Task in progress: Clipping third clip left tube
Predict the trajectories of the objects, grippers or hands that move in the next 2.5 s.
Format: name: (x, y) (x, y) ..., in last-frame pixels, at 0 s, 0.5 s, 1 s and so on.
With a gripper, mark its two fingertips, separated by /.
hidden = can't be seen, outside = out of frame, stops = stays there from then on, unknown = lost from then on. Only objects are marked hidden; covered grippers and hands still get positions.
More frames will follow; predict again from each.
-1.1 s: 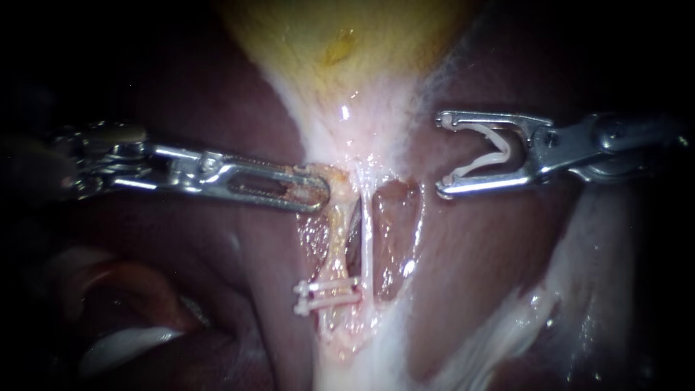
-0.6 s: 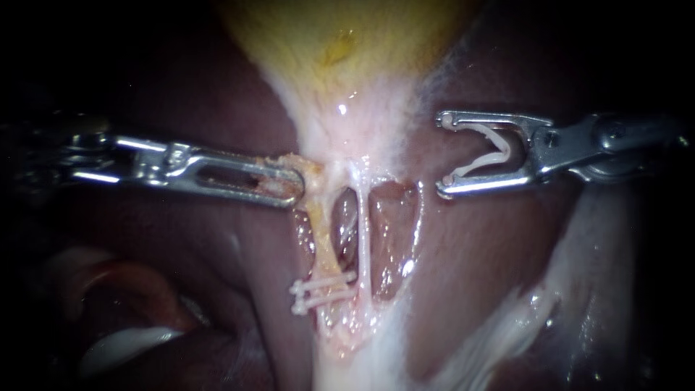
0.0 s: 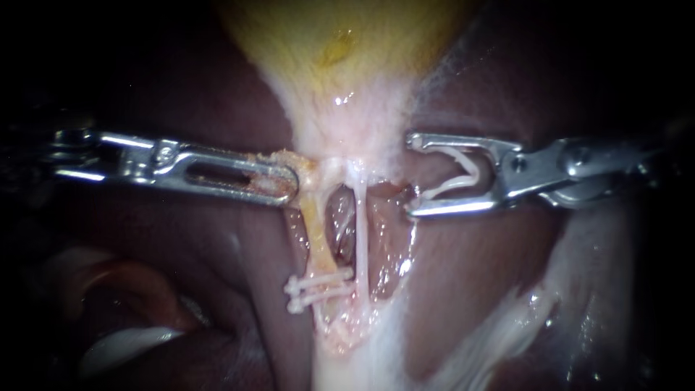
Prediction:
white surgical clip: (448, 174) (386, 230) (338, 251) (311, 256) (312, 229) (311, 220)
right gripper: (408, 140)/(408, 211) (351, 197)/(346, 262) (317, 220)/(301, 286) (273, 234)/(277, 291) (279, 211)/(276, 256) (279, 209)/(273, 226)

